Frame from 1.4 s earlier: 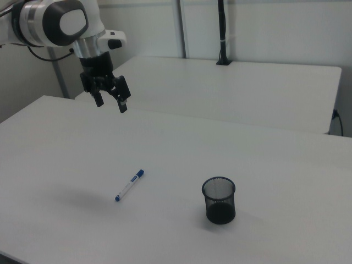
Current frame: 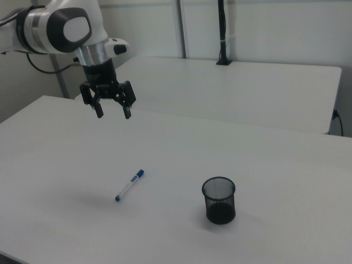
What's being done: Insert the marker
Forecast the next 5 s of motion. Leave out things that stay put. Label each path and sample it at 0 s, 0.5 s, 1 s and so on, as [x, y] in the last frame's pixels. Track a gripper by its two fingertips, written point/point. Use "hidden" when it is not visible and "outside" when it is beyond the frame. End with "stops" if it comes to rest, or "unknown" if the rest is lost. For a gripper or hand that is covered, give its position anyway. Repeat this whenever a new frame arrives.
blue and white marker: [130, 185] [130, 185] [130, 185] [132, 181] [134, 174] [137, 166] [165, 152] [197, 145] [218, 163] [220, 170] [221, 177]
gripper: [128, 117]/[103, 117] [140, 142]/[116, 141] [148, 165]/[127, 161] [149, 176]/[130, 171] [145, 177]/[139, 175] [148, 163]/[145, 162] [168, 129]/[164, 127] [213, 125]/[208, 124] [229, 145]/[224, 144] [231, 150]/[226, 148] [232, 157]/[227, 155]

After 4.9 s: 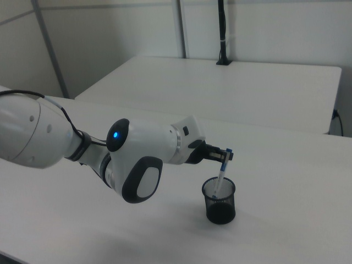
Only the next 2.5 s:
blue and white marker: [222, 175] [221, 185] [219, 194] stops
gripper: [232, 156]/[227, 154] [238, 155]/[224, 149] [237, 145]/[216, 136] [194, 115]/[174, 104] [143, 108]/[126, 100] [141, 113]/[121, 107]

